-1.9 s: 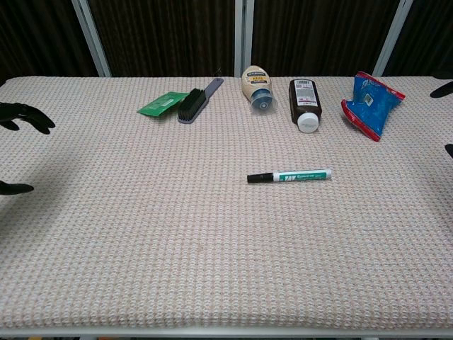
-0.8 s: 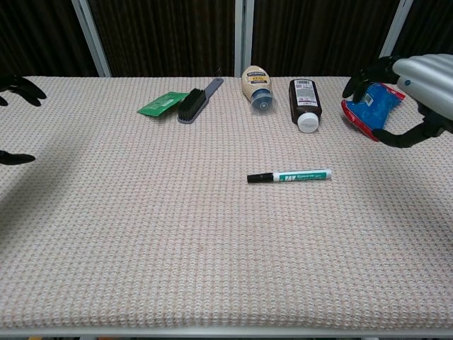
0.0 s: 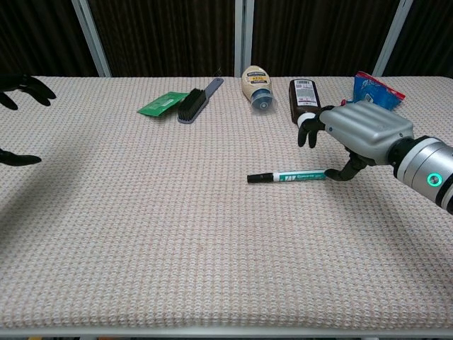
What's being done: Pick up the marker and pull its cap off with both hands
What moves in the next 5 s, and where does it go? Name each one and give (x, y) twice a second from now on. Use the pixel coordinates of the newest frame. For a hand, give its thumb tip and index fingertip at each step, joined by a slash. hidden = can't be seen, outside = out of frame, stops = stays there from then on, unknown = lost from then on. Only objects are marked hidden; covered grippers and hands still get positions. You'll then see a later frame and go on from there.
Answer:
green and white marker: (297, 176) (297, 176) (297, 176) (298, 179) (305, 157) (299, 118) (268, 74) (234, 62) (220, 67) (222, 71) (217, 76)
black marker cap: (260, 178) (260, 178) (260, 178) (263, 187) (269, 166) (260, 124) (223, 79) (190, 65) (178, 71) (181, 75) (176, 81)
left robot hand: (41, 160)/(55, 97) (41, 162)/(56, 99) (44, 165)/(59, 103) (45, 168)/(61, 107) (47, 166)/(63, 105) (67, 151)/(82, 92) (118, 120)/(130, 66) (164, 103)/(170, 61) (178, 97)/(179, 57) (173, 92)/(176, 63) (178, 90)/(178, 67)
right robot hand: (325, 172)/(300, 145) (316, 180)/(298, 161) (313, 183)/(299, 168) (312, 183)/(302, 171) (318, 161)/(310, 150) (312, 123)/(305, 111) (280, 82)/(274, 67) (250, 69)/(241, 53) (238, 74)/(230, 59) (240, 78)/(231, 64) (234, 83)/(226, 69)

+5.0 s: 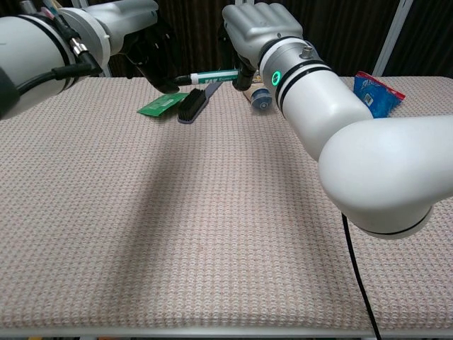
green and white marker: (217, 76) (210, 81) (208, 82) (208, 84) (208, 86) (210, 86) (232, 96) (252, 95) (247, 97) (252, 122) (257, 140)
black marker cap: (176, 81) (170, 85) (167, 86) (168, 89) (168, 92) (171, 91) (160, 88) (133, 91) (105, 111) (118, 129) (128, 142)
left robot hand: (178, 90)/(178, 67) (181, 88)/(177, 68) (181, 96)/(177, 76) (179, 96)/(176, 81) (180, 97)/(176, 85) (181, 96)/(174, 85) (170, 94)/(165, 81) (143, 98)/(137, 84) (116, 117)/(108, 106) (128, 133)/(119, 123) (136, 145)/(128, 136)
right robot hand: (234, 83)/(226, 69) (228, 88)/(219, 74) (225, 89)/(217, 75) (225, 91)/(217, 77) (225, 92)/(217, 78) (227, 92)/(220, 78) (237, 93)/(232, 81) (256, 92)/(252, 80) (253, 93)/(254, 82) (264, 118)/(270, 108) (272, 137)/(280, 129)

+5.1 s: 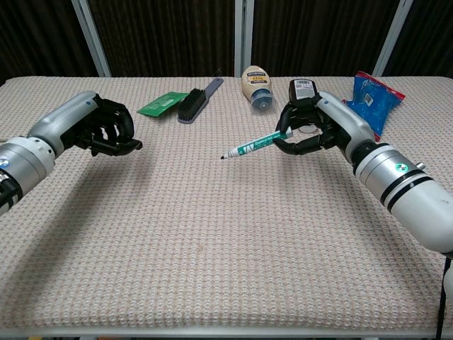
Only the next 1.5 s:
green and white marker: (258, 144) (264, 181) stops
black marker cap: (130, 144) (149, 166) stops
left robot hand: (137, 147)/(130, 138) (141, 165)/(139, 136) (96, 132)/(94, 93) outside
right robot hand: (274, 140)/(282, 132) (274, 166)/(267, 120) (314, 145)/(308, 74) (426, 158)/(446, 75)

